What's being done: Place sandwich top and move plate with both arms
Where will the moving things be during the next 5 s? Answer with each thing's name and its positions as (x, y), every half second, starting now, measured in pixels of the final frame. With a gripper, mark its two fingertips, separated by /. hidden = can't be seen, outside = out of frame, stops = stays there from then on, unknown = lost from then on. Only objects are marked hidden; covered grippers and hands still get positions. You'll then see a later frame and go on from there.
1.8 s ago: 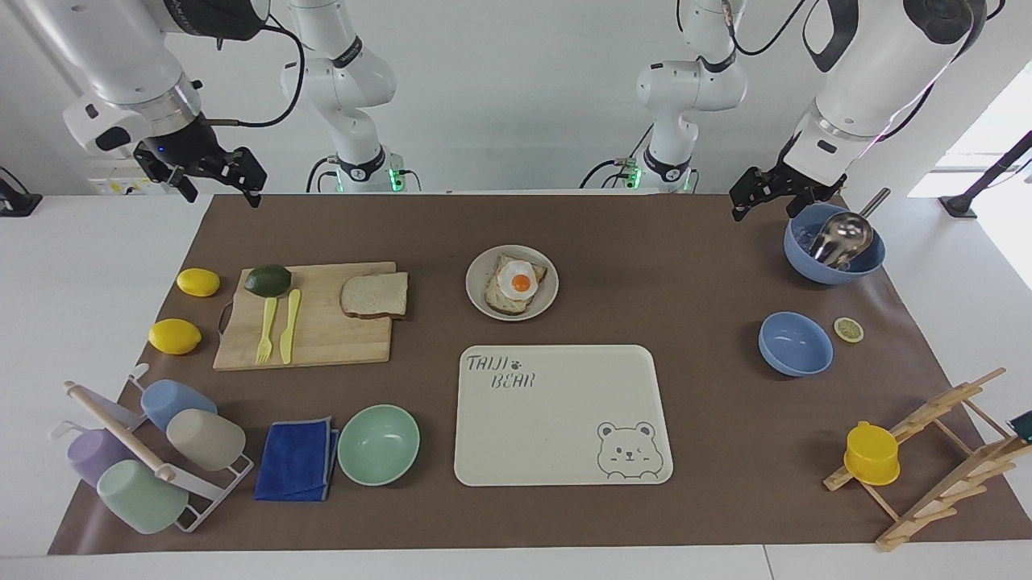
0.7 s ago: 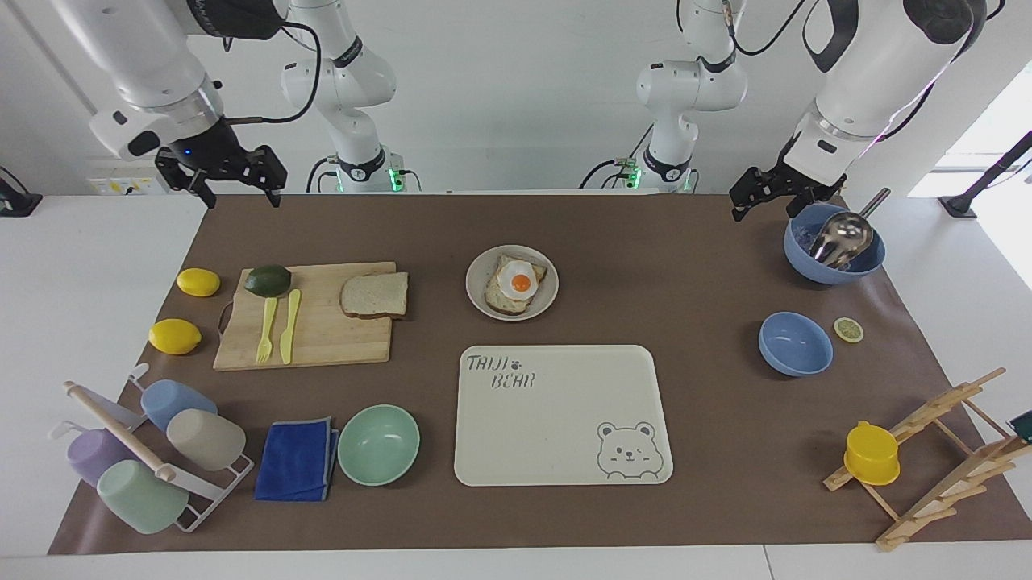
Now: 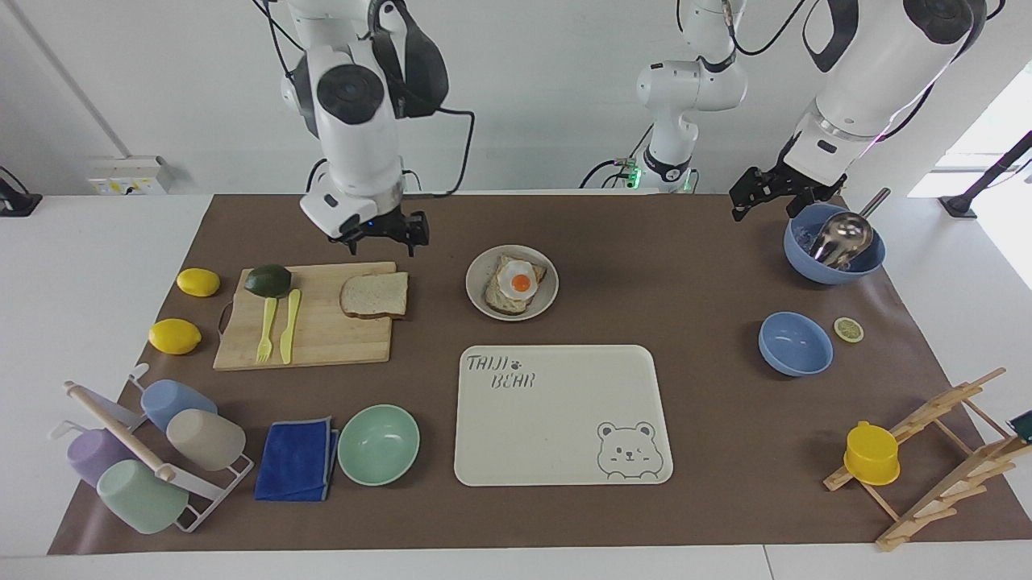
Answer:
plain bread slice: (374, 295) (374, 295) (374, 295) (374, 295) (373, 296) (393, 296) (452, 283) (499, 275) (517, 276) stops
robot's right gripper: (383, 287)/(431, 291) (388, 293)/(431, 296) (385, 291)/(424, 295) (381, 291)/(415, 294) (392, 289)/(406, 291) (410, 287)/(414, 287) (475, 260)/(478, 260) (529, 257)/(532, 257) (534, 258)/(542, 258) (519, 262)/(545, 262) (376, 260)/(428, 265)

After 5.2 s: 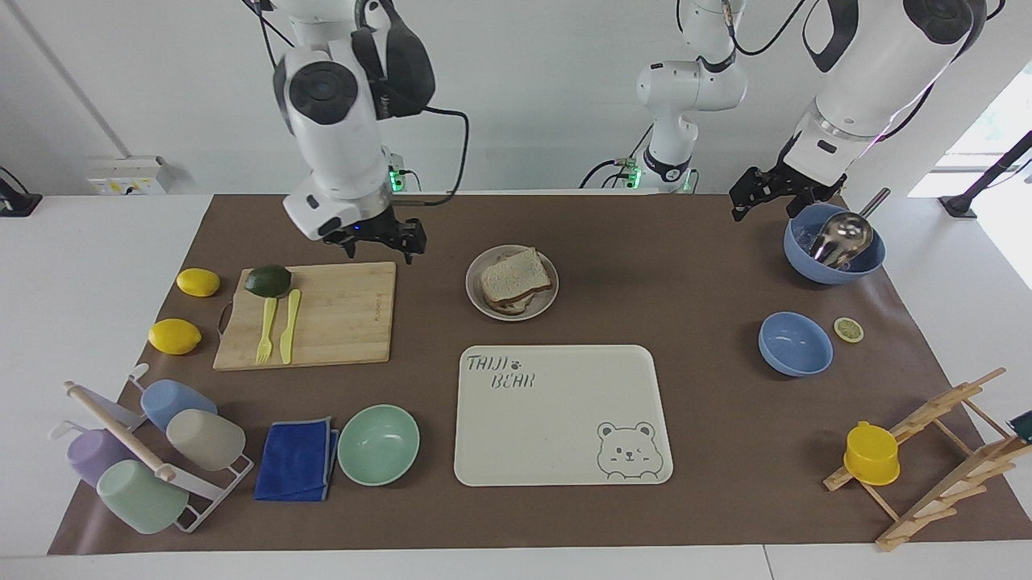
robot's left gripper: (741, 215)/(791, 211) (741, 215)/(791, 211) (741, 215)/(791, 211) (736, 215)/(786, 211) (666, 228)/(713, 230) (585, 253)/(627, 257) (565, 268)/(602, 272) (556, 272)/(587, 275) (551, 276)/(575, 278) (555, 278)/(567, 279) (557, 277)/(559, 277)
robot's right gripper: (324, 246)/(379, 252) (241, 206)/(298, 213) (241, 205)/(299, 211) (222, 206)/(282, 210) (218, 203)/(278, 204) (207, 202)/(267, 205) (203, 202)/(263, 205) stops

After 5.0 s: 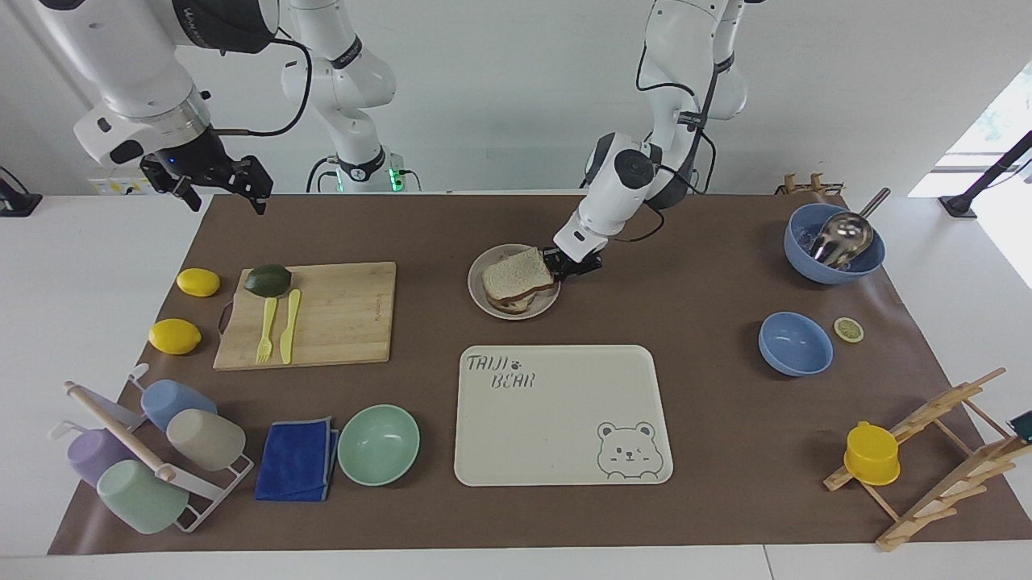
plain bread slice: (518, 275) (520, 277) (536, 290) (565, 348) (567, 384) (569, 394) stops
round beige plate: (514, 282) (517, 284) (533, 296) (558, 353) (562, 390) (564, 401) stops
bread slice with fried egg: (516, 284) (519, 286) (534, 300) (560, 356) (562, 392) (564, 402) stops
robot's left gripper: (557, 277)/(559, 277) (561, 278)/(563, 278) (588, 288)/(589, 288) (617, 360)/(619, 360) (617, 389)/(618, 389) (617, 389)/(618, 389) (637, 388)/(670, 388) (738, 313)/(787, 312) (768, 232)/(819, 228) (743, 221)/(792, 218) (748, 211)/(798, 208)

